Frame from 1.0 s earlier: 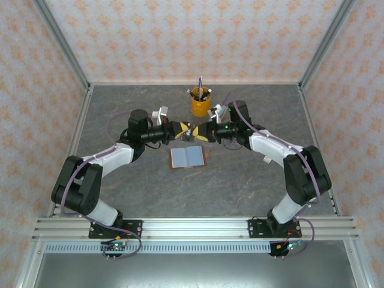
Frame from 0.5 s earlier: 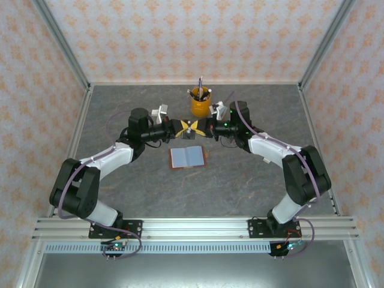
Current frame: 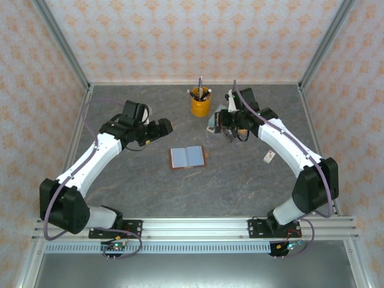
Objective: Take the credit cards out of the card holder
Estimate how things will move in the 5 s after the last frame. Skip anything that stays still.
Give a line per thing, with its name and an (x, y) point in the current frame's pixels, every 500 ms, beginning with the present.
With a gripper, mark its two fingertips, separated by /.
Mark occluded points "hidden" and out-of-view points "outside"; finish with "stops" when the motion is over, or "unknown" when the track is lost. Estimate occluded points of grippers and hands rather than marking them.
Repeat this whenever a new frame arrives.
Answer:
black credit card: (217, 122) (227, 127) (230, 130) (230, 131) (230, 131) hidden (230, 131) stops
robot's left gripper: (154, 137)/(170, 129) (131, 140)/(153, 135) (131, 141)/(153, 136) (132, 141)/(154, 137) (137, 146)/(158, 140) (156, 153)/(168, 147) (170, 156)/(175, 154) (171, 157)/(176, 155) (174, 157)/(178, 155) (181, 154)/(181, 154) (185, 152)/(185, 152)
robot's right gripper: (220, 120)/(220, 120) (231, 120)/(231, 120) (234, 122)/(234, 122) (232, 125)/(233, 125) (230, 125)/(235, 124) (191, 144)/(198, 144) (189, 151)/(195, 151) (190, 153)/(197, 153) stops

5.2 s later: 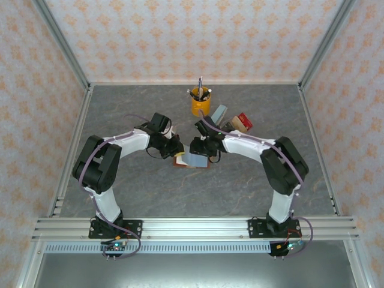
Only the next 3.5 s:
robot's left gripper: (184, 153)/(184, 153) (178, 153)/(188, 147) (130, 129)/(151, 120) (99, 144)/(121, 134) (106, 140)/(128, 134) (116, 134)/(137, 133) stops
robot's right gripper: (193, 151)/(200, 152) (206, 135)/(218, 138) (248, 111)/(271, 120) (274, 127)/(296, 138) (265, 136)/(286, 142) (261, 132)/(282, 137) stops

